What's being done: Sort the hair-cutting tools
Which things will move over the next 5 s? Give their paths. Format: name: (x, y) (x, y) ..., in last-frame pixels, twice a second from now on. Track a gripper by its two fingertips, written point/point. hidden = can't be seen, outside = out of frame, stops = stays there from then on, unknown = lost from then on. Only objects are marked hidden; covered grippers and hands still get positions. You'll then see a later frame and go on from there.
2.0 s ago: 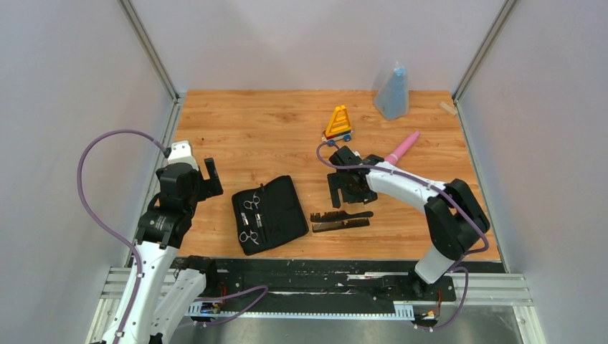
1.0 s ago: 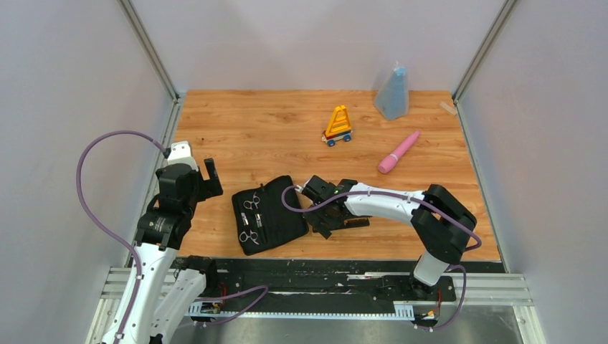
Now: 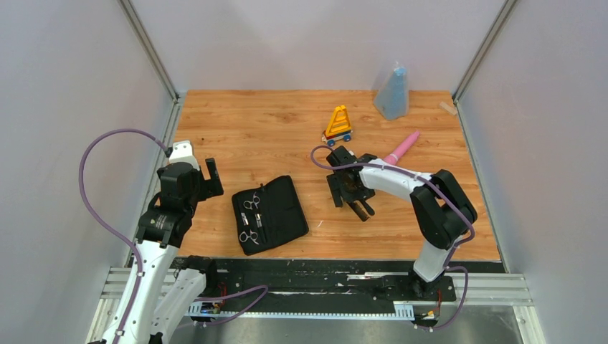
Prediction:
straight black comb: (350, 202) (350, 202) (350, 202) (347, 205) (346, 207) (342, 204) (328, 202) (314, 203) (301, 201) (289, 200) (286, 191)
robot's left gripper: (186, 184)/(216, 177) (186, 184)/(216, 177) (186, 183)/(216, 178) (187, 183)/(217, 178) (187, 183)/(217, 178) (190, 183)/(220, 178) (236, 186)/(257, 179) (281, 183)/(296, 175) (300, 175)/(300, 175) (275, 174)/(275, 174) (266, 167)/(266, 167)
robot's right gripper: (343, 204)/(364, 198) (339, 199)/(355, 195) (338, 198)/(352, 193) (339, 200)/(348, 197) (341, 203)/(347, 201) (339, 198)/(346, 195) (321, 194)/(328, 191) (308, 196)/(315, 193) (304, 194)/(311, 191) (308, 188)/(326, 184) (307, 199)/(319, 198)

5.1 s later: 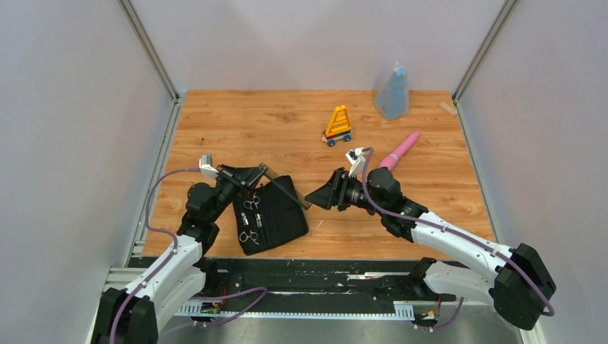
open black scissors case: (270, 215) (270, 215) (270, 215) (270, 215) (271, 214) (275, 212) (279, 210) stops
straight black comb: (286, 188) (285, 185) (287, 182) (290, 192) (294, 206) (302, 214) (310, 221) (313, 220) (313, 216) (306, 207) (304, 201)
robot's left gripper: (265, 165)/(265, 165) (264, 164)/(264, 164) (265, 169)/(264, 164) (241, 196)/(258, 183) (229, 222)/(248, 213) (239, 223)/(248, 219) (250, 218)/(250, 218) (253, 215)/(253, 215) (250, 215)/(260, 209) (265, 195)/(281, 184) (292, 195)/(301, 187)
robot's right gripper: (306, 197)/(314, 196) (302, 197)/(305, 197) (302, 199)/(302, 199) (314, 193)/(314, 193) (317, 227)/(318, 227) (329, 238)/(330, 237) (333, 237)/(333, 236) (331, 235)/(331, 233) (333, 229)/(333, 228) (331, 219)/(332, 218) (327, 215)/(327, 214)

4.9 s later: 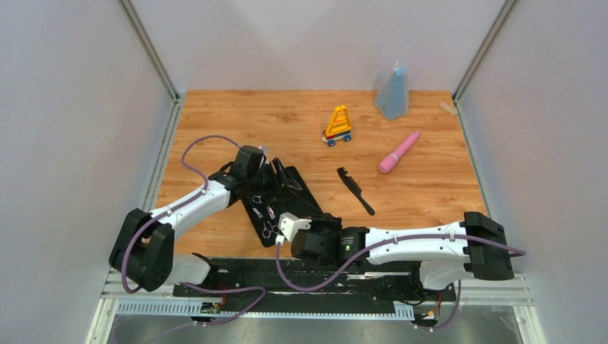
open black scissors case: (281, 206) (281, 206) (281, 206) (281, 206) (281, 206) (281, 206) (281, 206) (281, 206) (284, 209) (300, 214) (304, 209)
straight black comb: (304, 201) (305, 200) (309, 197) (314, 187) (316, 182) (316, 181) (320, 187) (324, 208) (335, 208) (329, 203) (328, 197)
robot's left gripper: (290, 197)/(301, 188) (299, 186)/(299, 186) (298, 177)/(298, 177) (298, 166)/(298, 166) (299, 161)/(299, 161) (298, 161)/(298, 161) (272, 175)/(285, 161) (265, 173)/(284, 169) (270, 185)/(282, 182) (278, 200)/(288, 196) (277, 203)/(287, 200)
robot's right gripper: (327, 215)/(327, 213) (320, 228)/(328, 210) (332, 205)/(350, 199) (331, 201)/(339, 206) (328, 195)/(331, 198) (330, 194)/(331, 194) (337, 201)/(337, 201) (338, 215)/(338, 215) (345, 214)/(346, 215) (344, 216)/(344, 216) (338, 202)/(339, 202)

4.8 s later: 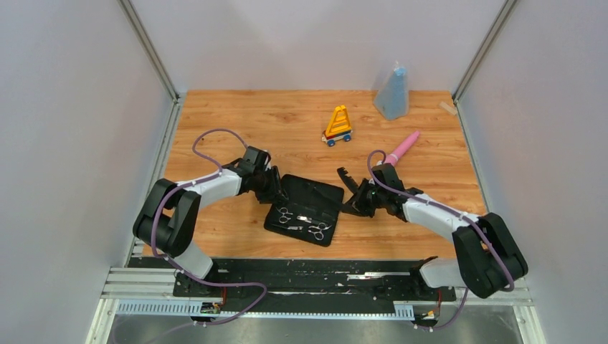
straight black comb: (329, 199) (326, 195) (325, 192) (325, 190) (320, 186) (311, 183) (308, 182) stops
robot's left gripper: (279, 202)/(288, 198) (268, 197)/(279, 194) (272, 186)/(280, 184) (276, 185)/(279, 185) (277, 185)/(280, 185) (277, 185)/(280, 185) (275, 184)/(278, 184) (252, 186)/(270, 183) (207, 168)/(235, 160) (188, 179)/(217, 173) (185, 179)/(215, 172)
robot's right gripper: (341, 209)/(342, 209) (339, 199)/(339, 200) (342, 201)/(343, 201) (349, 197)/(349, 197) (344, 192)/(345, 192) (331, 189)/(333, 189) (325, 186)/(340, 184) (345, 181)/(365, 179) (347, 186)/(367, 184) (344, 183)/(361, 180) (340, 185)/(355, 181)

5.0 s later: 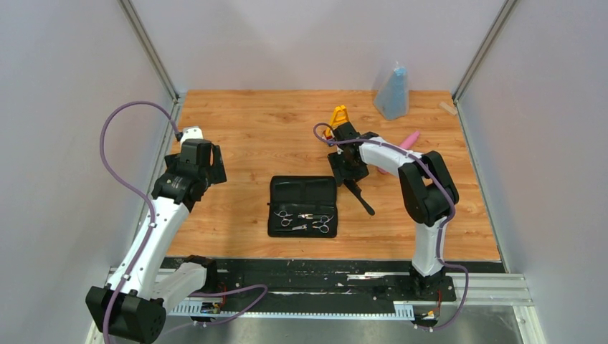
black comb with handle: (355, 191) (354, 200) (359, 208) (365, 208) stops
robot's right gripper: (340, 185)/(355, 181) (344, 187)/(353, 185) (354, 195)/(361, 193) (356, 200)/(370, 199) (361, 208)/(379, 212) (361, 208)/(374, 212) (367, 209)/(369, 209) (371, 205)/(382, 208) (366, 205)/(378, 209) (365, 205)/(377, 208) (365, 205)/(374, 207)

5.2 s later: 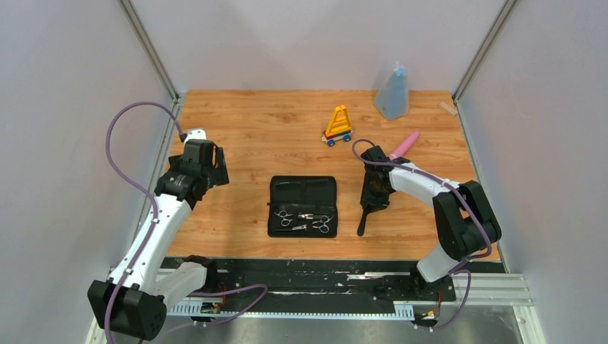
black comb with handle: (368, 206) (355, 206) (340, 207) (324, 207) (321, 207) hidden hidden hidden (307, 174) (306, 191) (307, 195)
robot's left gripper: (189, 181)/(218, 175) (193, 181)/(222, 175) (255, 183)/(277, 175) (295, 186)/(312, 177) (315, 182)/(315, 182) (291, 178)/(291, 178) (280, 177)/(280, 177) (263, 183)/(274, 171) (254, 158)/(274, 162) (273, 165)/(283, 180) (283, 181)/(283, 181)
robot's right gripper: (365, 207)/(373, 208) (361, 203)/(369, 204) (339, 198)/(348, 197) (320, 201)/(328, 199) (316, 204)/(324, 202) (307, 220)/(319, 207) (298, 225)/(303, 216) (308, 210)/(308, 210) (331, 197)/(331, 196) (330, 213)/(330, 212) (330, 216)/(330, 214)

